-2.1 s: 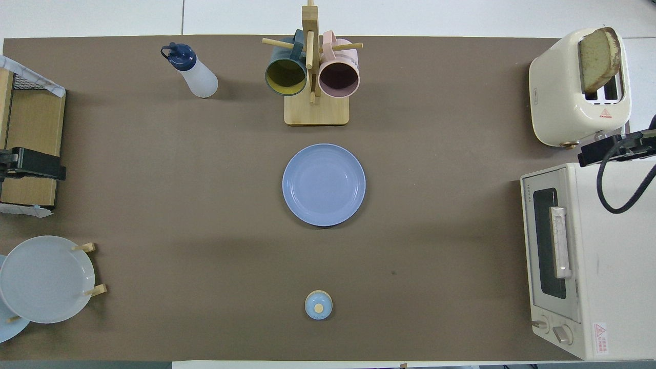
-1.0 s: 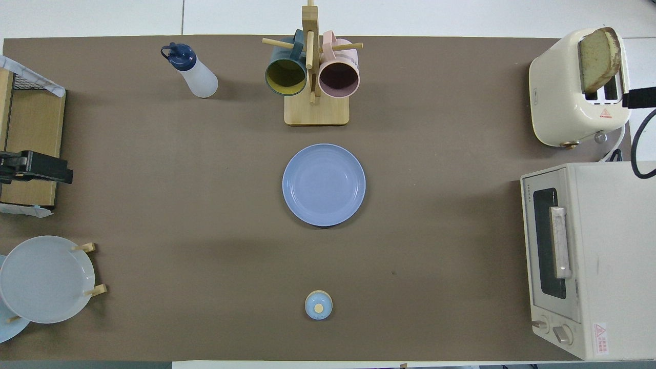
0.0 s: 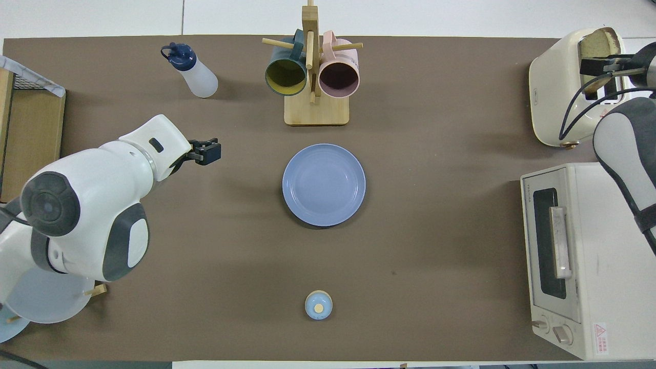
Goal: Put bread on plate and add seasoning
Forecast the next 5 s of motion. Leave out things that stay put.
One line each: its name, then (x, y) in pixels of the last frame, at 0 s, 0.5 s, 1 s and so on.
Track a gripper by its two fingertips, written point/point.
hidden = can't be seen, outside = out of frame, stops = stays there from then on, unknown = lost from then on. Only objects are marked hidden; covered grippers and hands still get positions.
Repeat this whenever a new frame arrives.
slice of bread: (597, 63) (601, 61) (609, 60) (562, 99) (420, 141) (343, 169) (310, 179) (310, 182) (315, 182) (325, 184) (335, 187)
seasoning bottle with blue cap: (194, 72) (194, 72) (194, 72) (194, 72) (194, 72) (194, 72) (194, 68) (193, 61) (190, 58) (186, 51) (181, 39)
robot's left gripper: (211, 141)/(169, 135) (227, 126)/(190, 121) (225, 117)/(189, 118) (220, 94)/(184, 95) (218, 82)/(181, 83) (211, 72)/(174, 74) (218, 73)/(184, 77) (213, 66)/(178, 71) (206, 59)/(184, 62) (198, 53)/(179, 56) (199, 41)/(180, 43)
robot's right gripper: (637, 56)/(587, 60) (622, 58)/(605, 60) (629, 55)/(624, 56) (588, 83)/(584, 85) (431, 128)/(427, 128) (352, 163)/(348, 163) (320, 178)/(317, 178) (323, 181)/(320, 181) (331, 181)/(328, 181) (351, 183)/(348, 183) (358, 188)/(355, 187)

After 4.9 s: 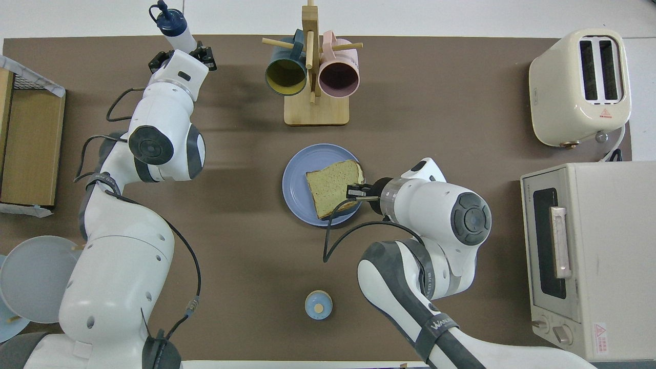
seasoning bottle with blue cap: (180, 40) (184, 34) (176, 54) (174, 113) (207, 154) (211, 189) (212, 203) stops
robot's left gripper: (198, 43)/(180, 45) (201, 44)/(181, 42) (190, 87)/(171, 75) (185, 139)/(172, 123) (213, 178)/(206, 158) (211, 206)/(208, 184) (218, 219)/(215, 197) stops
robot's right gripper: (358, 188)/(355, 188) (370, 183)/(350, 181) (374, 166)/(337, 162) (359, 169)/(318, 159) (351, 169)/(308, 159) (318, 182)/(272, 169) (269, 200)/(230, 192) (257, 197)/(240, 194) (250, 197)/(233, 193) (242, 195)/(241, 195) (250, 188)/(232, 183)

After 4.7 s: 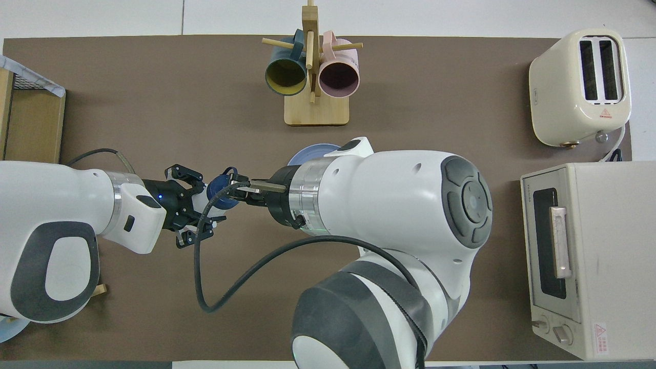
seasoning bottle with blue cap: (210, 199) (211, 200) (212, 200) (209, 193) (212, 195) (214, 193) (227, 184) (250, 179) hidden (256, 181) (254, 183)
robot's left gripper: (221, 215)/(216, 194) (221, 216)/(217, 194) (221, 216)/(217, 194) (221, 211)/(215, 189) (224, 213)/(219, 191) (223, 213)/(218, 191) (231, 200)/(224, 178) (236, 192)/(230, 171) (234, 195)/(230, 174) (242, 199)/(239, 179) (234, 193)/(232, 172)
robot's right gripper: (250, 195)/(233, 192) (249, 184)/(233, 180) (244, 182)/(237, 180) (237, 170)/(231, 167) (248, 133)/(246, 132) (329, 141)/(302, 133) (526, 143)/(480, 140) (575, 177)/(522, 176) (601, 170)/(546, 172) (603, 170)/(548, 171) (607, 177)/(552, 178)

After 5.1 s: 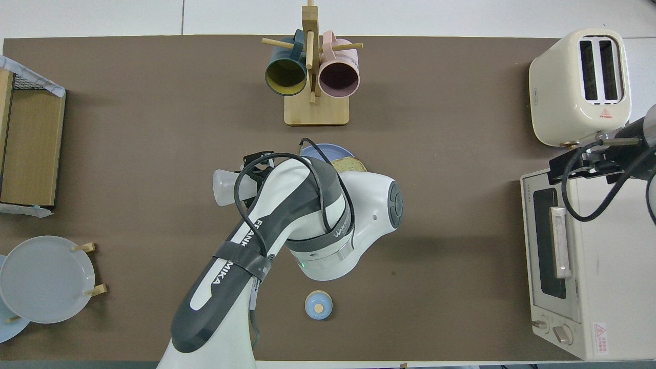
seasoning bottle with blue cap: (253, 183) (247, 184) (248, 175) (240, 158) (256, 170) (258, 168) (252, 160) (259, 168) hidden (170, 88) (168, 85)
robot's left gripper: (226, 194)/(225, 173) (231, 188)/(231, 167) (240, 185)/(243, 163) (210, 153)/(215, 131) (254, 183)/(261, 163) (235, 165)/(241, 144) (232, 159)/(238, 139) (249, 176)/(253, 156) (220, 162)/(216, 140) (171, 128)/(155, 108) (177, 98)/(155, 87)
robot's right gripper: (608, 171)/(554, 172) (614, 167)/(560, 167) (620, 168)/(565, 167) (617, 168)/(562, 167) (628, 168)/(574, 166) stops

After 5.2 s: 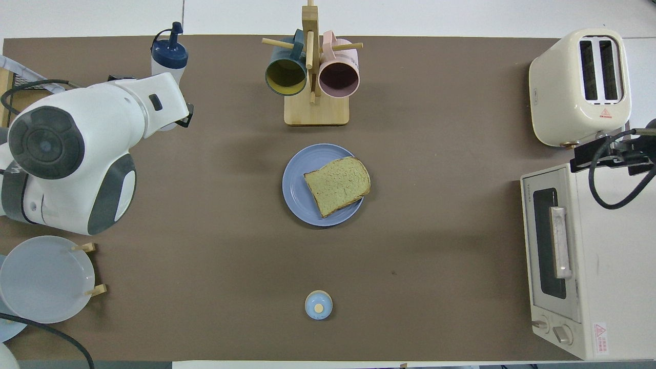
seasoning bottle with blue cap: (167, 83) (180, 75) (188, 73) (202, 73) (206, 78) (207, 81) (207, 82) (204, 86) stops
robot's left gripper: (181, 92)/(159, 84) (203, 81)/(182, 78) (217, 77)/(199, 74) (216, 74)/(198, 71) (219, 79)/(202, 75) (219, 83)/(204, 79) (221, 86)/(200, 81) (224, 100)/(190, 93) (224, 101)/(190, 93) (217, 114)/(182, 107) (249, 147)/(211, 140)

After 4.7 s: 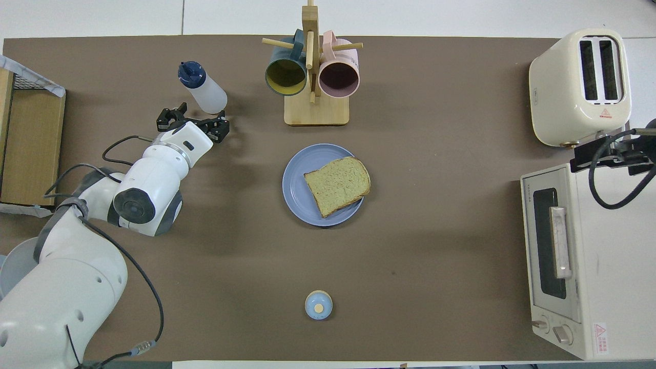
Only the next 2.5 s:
robot's left gripper: (218, 126)/(182, 119) (254, 151)/(212, 144) (187, 141)/(133, 136) (80, 154)/(23, 145) (65, 173)/(9, 166) (59, 179)/(4, 176)

